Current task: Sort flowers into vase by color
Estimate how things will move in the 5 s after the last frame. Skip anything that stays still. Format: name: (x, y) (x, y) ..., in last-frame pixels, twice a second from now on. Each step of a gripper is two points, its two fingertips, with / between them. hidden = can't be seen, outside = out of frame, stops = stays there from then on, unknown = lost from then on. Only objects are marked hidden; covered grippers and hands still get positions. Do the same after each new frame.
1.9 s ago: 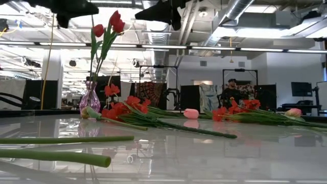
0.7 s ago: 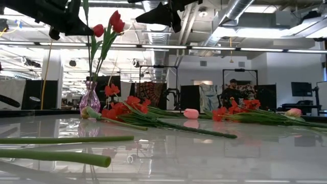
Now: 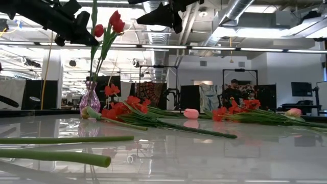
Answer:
purple glass vase: (90, 100) (90, 100) (88, 100) (85, 101) (85, 101) (85, 101) (87, 100) (94, 102) (102, 105) (111, 108) (112, 108)
red tulip: (93, 44) (98, 49) (97, 52) (94, 52) (95, 52) (98, 51) (99, 50) (114, 67) (132, 89) (150, 110) (153, 114)
red tulip: (102, 55) (103, 55) (100, 56) (96, 55) (97, 55) (99, 54) (101, 53) (117, 69) (137, 89) (157, 108) (160, 112)
red tulip: (103, 59) (103, 59) (100, 59) (96, 58) (96, 59) (96, 59) (100, 60) (117, 74) (136, 91) (156, 108) (160, 111)
red tulip: (93, 62) (93, 62) (93, 62) (90, 62) (90, 62) (90, 63) (96, 62) (113, 75) (132, 91) (151, 107) (155, 110)
robot's left gripper: (98, 44)/(98, 44) (102, 54)/(102, 54) (99, 62)/(99, 62) (96, 66)/(96, 66) (95, 66)/(97, 66) (92, 66)/(97, 66) (92, 51)/(94, 48) (86, 50)/(89, 48) (85, 53)/(87, 50) (100, 76)/(97, 78) (121, 96)/(114, 101)
robot's right gripper: (129, 2)/(137, 22) outside/(137, 20) outside/(136, 17) outside/(136, 17) outside/(136, 17) outside/(136, 18) outside/(136, 17) outside/(136, 18) outside/(136, 18) (133, 2)/(141, 25) (150, 18)/(156, 36)

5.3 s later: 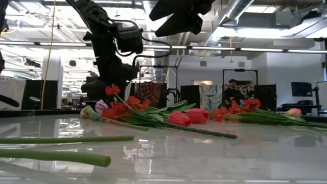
purple glass vase: (112, 108) (112, 108) (115, 98) (117, 89) (120, 79) (110, 73) (101, 66) (103, 77) (105, 87) (108, 97) (110, 100)
red tulip: (153, 114) (153, 114) (161, 98) (168, 82) (175, 65) (146, 48) (117, 31) (123, 42) (128, 53) (135, 64) (138, 69)
red tulip: (160, 112) (160, 112) (166, 98) (171, 84) (176, 70) (147, 53) (118, 36) (123, 46) (129, 57) (136, 67) (140, 72)
red tulip: (160, 111) (160, 111) (164, 98) (168, 85) (173, 72) (144, 55) (116, 38) (121, 48) (127, 58) (133, 68) (136, 72)
red tulip: (155, 110) (155, 110) (161, 96) (166, 81) (171, 66) (143, 52) (114, 37) (120, 48) (125, 58) (130, 68) (134, 71)
robot's left gripper: (121, 105)/(113, 109) (123, 109)/(116, 113) (121, 110)/(117, 113) (127, 105)/(125, 106) (132, 73)/(131, 72) (123, 50)/(123, 48) (106, 56)/(107, 54) (107, 71)/(108, 70) (111, 79)/(113, 79) (115, 89)/(116, 88) (120, 89)/(120, 89)
robot's right gripper: (151, 19)/(157, 35) (150, 21)/(156, 37) (149, 22)/(156, 38) (149, 22)/(156, 38) (149, 22)/(156, 38) (147, 13)/(155, 30) (143, 5)/(151, 24) (137, 6)/(147, 23) (124, 22)/(136, 36) (117, 59)/(130, 67) (122, 75)/(133, 82)

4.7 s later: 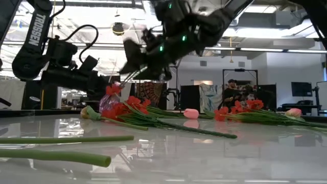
red tulip: (138, 68) (138, 69) (136, 68) (137, 69) (132, 64) (124, 53) (126, 57) stops
red tulip: (140, 72) (140, 72) (139, 71) (139, 71) (136, 68) (129, 61) (130, 62) stops
red tulip: (136, 72) (136, 72) (135, 72) (135, 72) (131, 69) (123, 63) (125, 64) (122, 64) stops
red tulip: (134, 71) (134, 71) (133, 71) (133, 71) (129, 69) (121, 64) (123, 66) (119, 66) stops
robot's left gripper: (119, 90)/(120, 90) (120, 89)/(121, 89) (120, 89)/(121, 89) (120, 89)/(121, 88) (120, 89)/(121, 88) (119, 90)/(120, 89) (119, 92)/(120, 92) (118, 95)/(119, 94) (114, 99)/(115, 98) (111, 95)/(112, 95) (104, 97)/(107, 96)
robot's right gripper: (121, 74)/(134, 79) (120, 74)/(131, 81) (118, 67)/(129, 76) (118, 68)/(129, 78) (112, 73)/(123, 82) (112, 73)/(124, 80) (112, 78)/(124, 84) (111, 80)/(123, 86) (111, 80)/(123, 85) (118, 88)/(131, 91) (132, 82)/(143, 84)

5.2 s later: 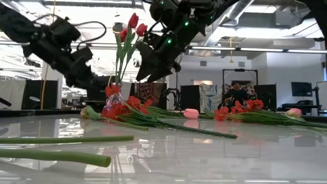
red tulip: (54, 156) (54, 156) (54, 156) (54, 156) (54, 156) (54, 156) (54, 156) (53, 156) (52, 157) (51, 158) (60, 153)
robot's left gripper: (98, 91)/(101, 88) (94, 82)/(98, 73) (85, 76)/(85, 65) (85, 66)/(79, 58) (84, 65)/(79, 57) (86, 68)/(82, 60) (88, 72)/(84, 65) (88, 70)/(84, 63) stops
robot's right gripper: (137, 79)/(148, 82) (156, 89)/(165, 87) (150, 84)/(160, 85) (127, 53)/(140, 66) outside/(115, 19) (45, 32)/(72, 51) outside/(1, 70) outside outside outside outside

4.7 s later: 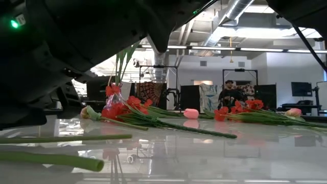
red tulip: (50, 159) (66, 148) (72, 84) (92, 79) (125, 66) (171, 61) (168, 30) (149, 12) (147, 7) stops
long green flower stem: (65, 139) (72, 137) (69, 84) (69, 139) stops
robot's left gripper: (88, 69)/(84, 61) (88, 69)/(83, 61) (88, 70)/(82, 61) (87, 70)/(82, 62) (89, 65)/(83, 54) (100, 20)/(91, 3) (103, 19)/(95, 1) (115, 14)/outside (126, 14)/outside (150, 8)/outside (154, 6)/outside
robot's right gripper: outside outside outside (77, 83)/(79, 83) (114, 73)/(114, 72) (165, 63)/(166, 63) (154, 11)/(154, 11) outside outside outside outside

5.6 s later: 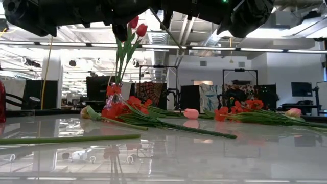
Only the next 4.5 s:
red tulip: (149, 8) (133, 3) (108, 17) (107, 33) (108, 43) (111, 47) (114, 53) (117, 60) (117, 62) (110, 64)
robot's left gripper: (153, 1)/(153, 1) (131, 8)/(131, 8) (113, 25)/(113, 25) (111, 40)/(111, 40) (111, 43)/(111, 43) (114, 51)/(114, 51) (118, 64)/(118, 64) (119, 74)/(119, 74) (118, 73)/(120, 72) (116, 76)/(119, 75)
robot's right gripper: outside outside/(137, 1) outside/(139, 9) outside/(139, 12) outside/(139, 13) stops

